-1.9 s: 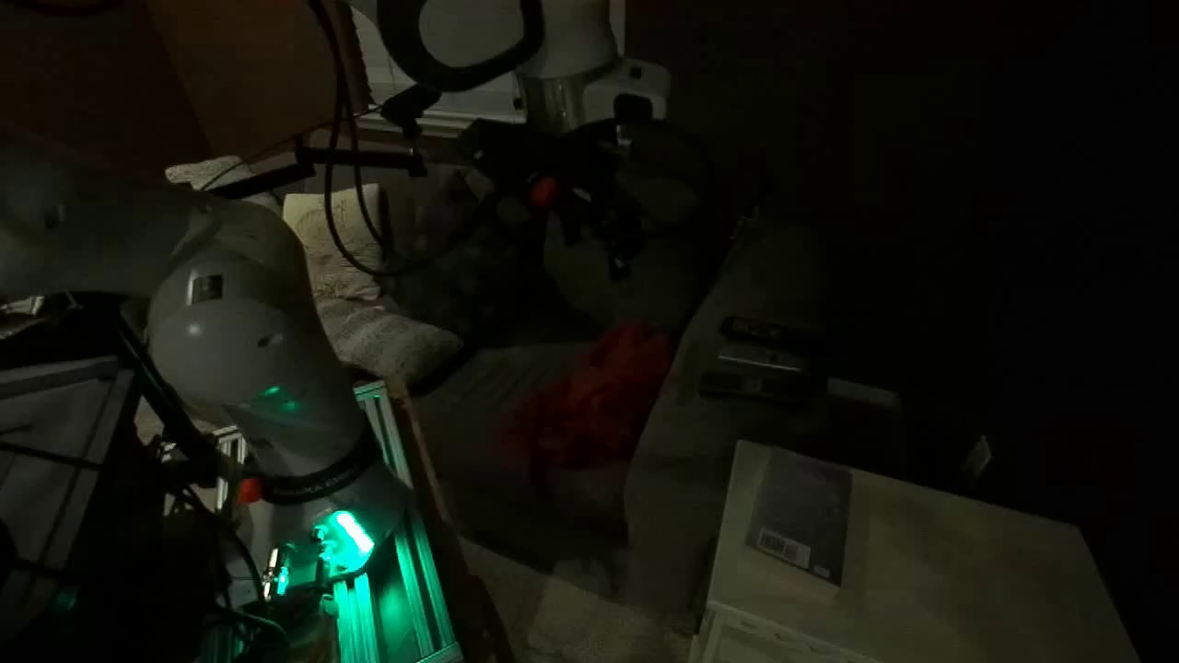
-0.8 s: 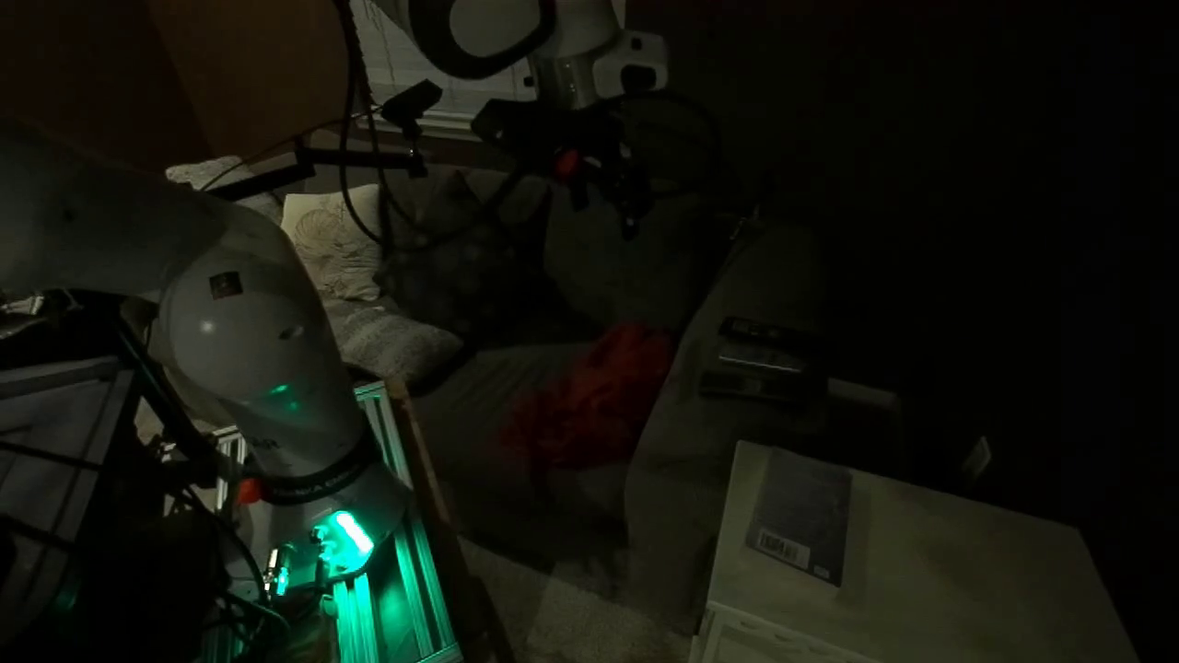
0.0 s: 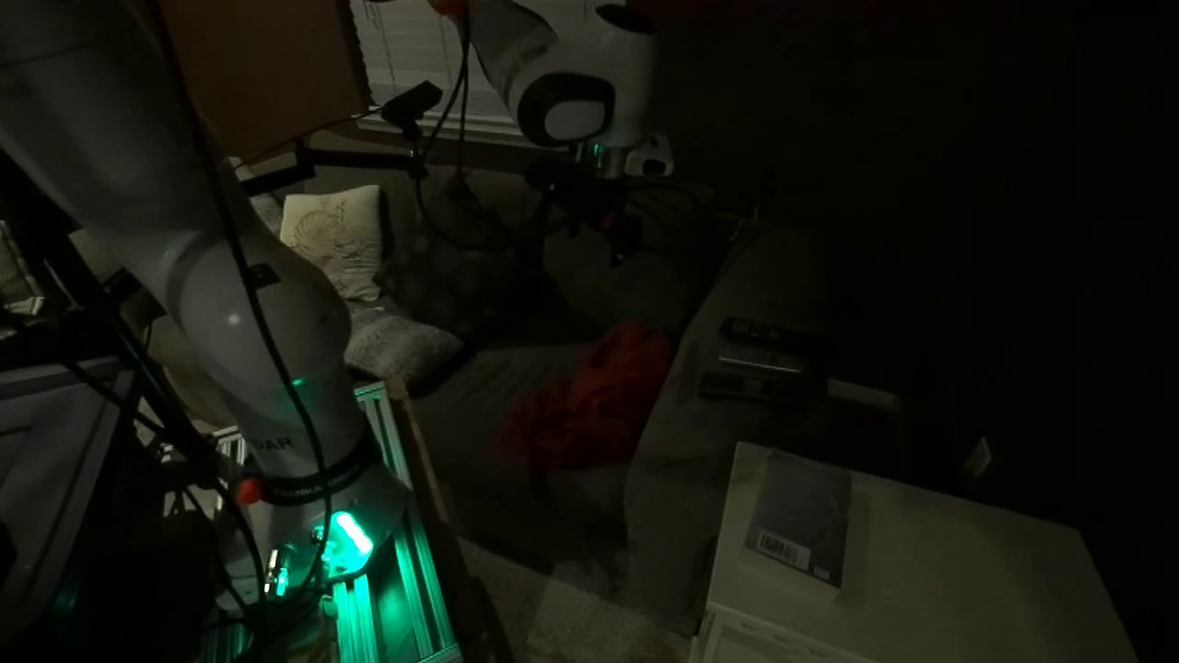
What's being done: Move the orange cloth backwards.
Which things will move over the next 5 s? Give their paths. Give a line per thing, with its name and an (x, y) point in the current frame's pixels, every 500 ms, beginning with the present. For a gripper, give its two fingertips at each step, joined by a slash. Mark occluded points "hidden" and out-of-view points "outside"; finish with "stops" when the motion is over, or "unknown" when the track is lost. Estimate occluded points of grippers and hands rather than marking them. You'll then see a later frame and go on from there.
gripper: (615, 263)/(577, 237) (604, 272)/(570, 244) (580, 298)/(551, 271) (589, 296)/(562, 267) (591, 320)/(577, 290) (573, 334)/(560, 307) (571, 343)/(557, 318) (565, 353)/(552, 331) (582, 364)/(569, 343) stops

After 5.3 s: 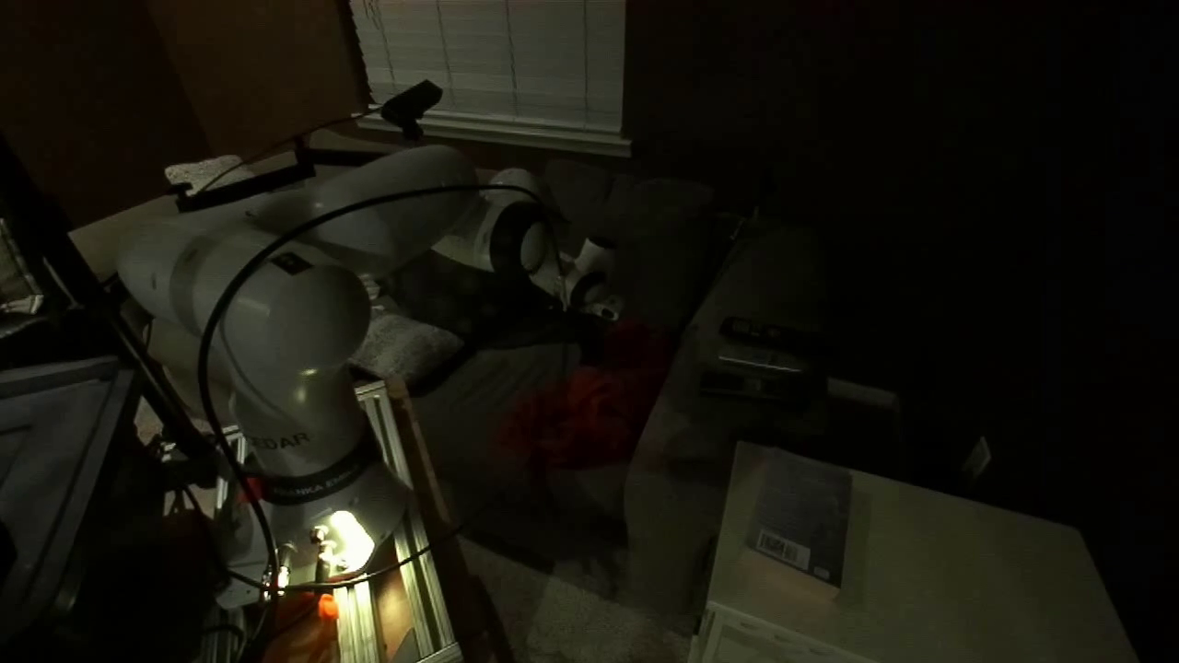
orange cloth: (595, 402) (595, 402) (595, 402) (595, 402) (595, 402) (595, 402) (595, 400) (595, 395) (598, 390) (607, 374) (615, 346)
gripper: (583, 364)/(569, 344) (597, 367)/(584, 350) (598, 379)/(586, 366) (580, 381)/(566, 367) (583, 390)/(569, 379) (586, 396)/(576, 389) (586, 386)/(585, 385) (597, 350)/(596, 349) (601, 338)/(601, 337) (646, 289)/(645, 288) (647, 221)/(646, 219)

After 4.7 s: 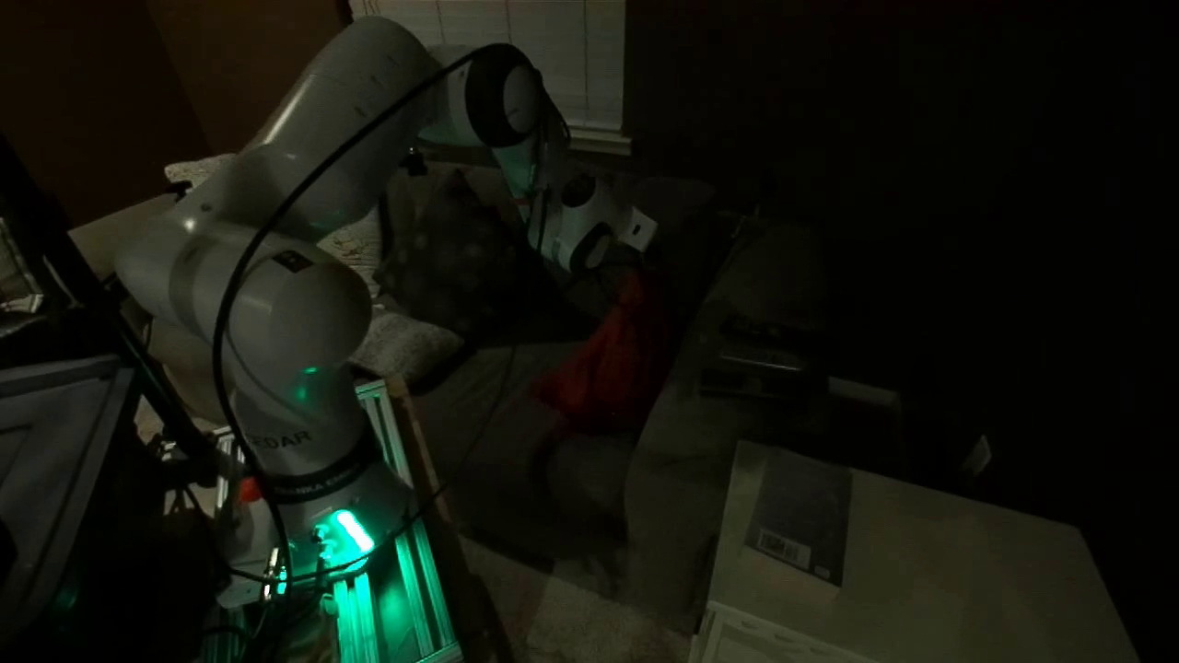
orange cloth: (612, 365) (615, 339) (619, 319) (624, 273) (622, 248) (618, 285) (614, 315) (610, 324) (607, 332) stops
gripper: (654, 250)/(654, 248) (643, 222)/(642, 220) (652, 186)/(651, 185) (641, 76)/(640, 74) outside (631, 57)/(630, 55) (612, 175)/(611, 173) (591, 215)/(590, 214) (621, 220)/(613, 208) (633, 268)/(623, 242) (644, 315)/(641, 285)

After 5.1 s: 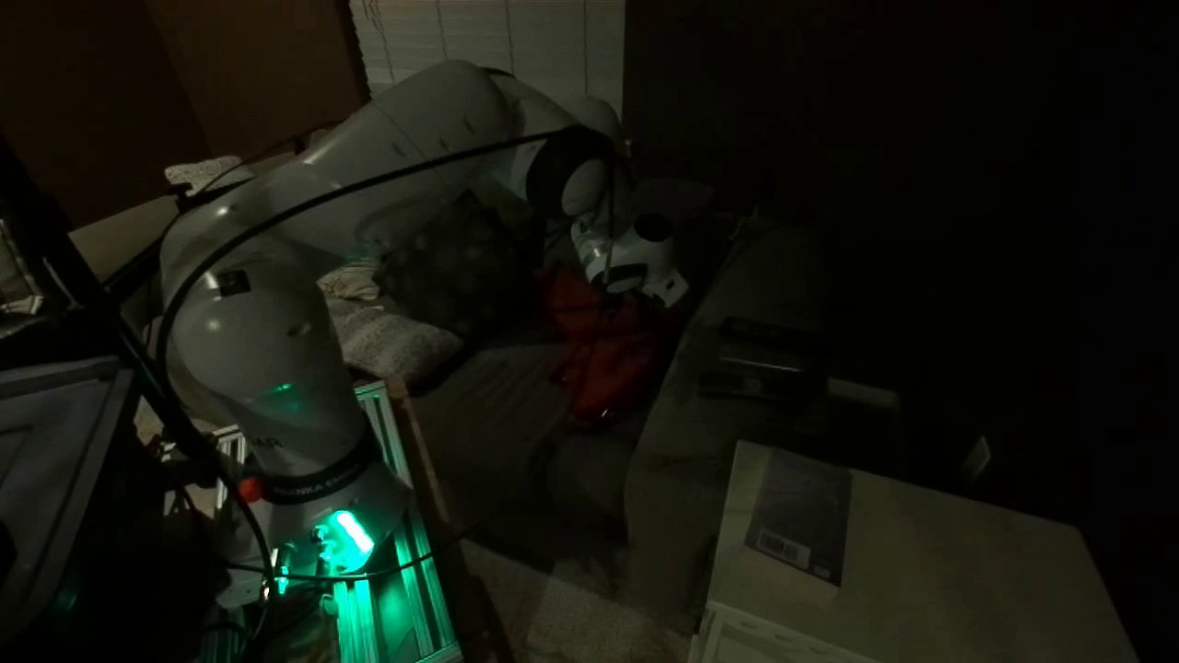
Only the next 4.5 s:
gripper: (646, 326)/(644, 295) (641, 342)/(639, 312) (620, 378)/(614, 350) (642, 386)/(633, 358) (644, 381)/(638, 357) (642, 374)/(641, 364) (631, 335)/(631, 332) (612, 238)/(611, 235) (608, 234)/(607, 231) (582, 214)/(580, 212)

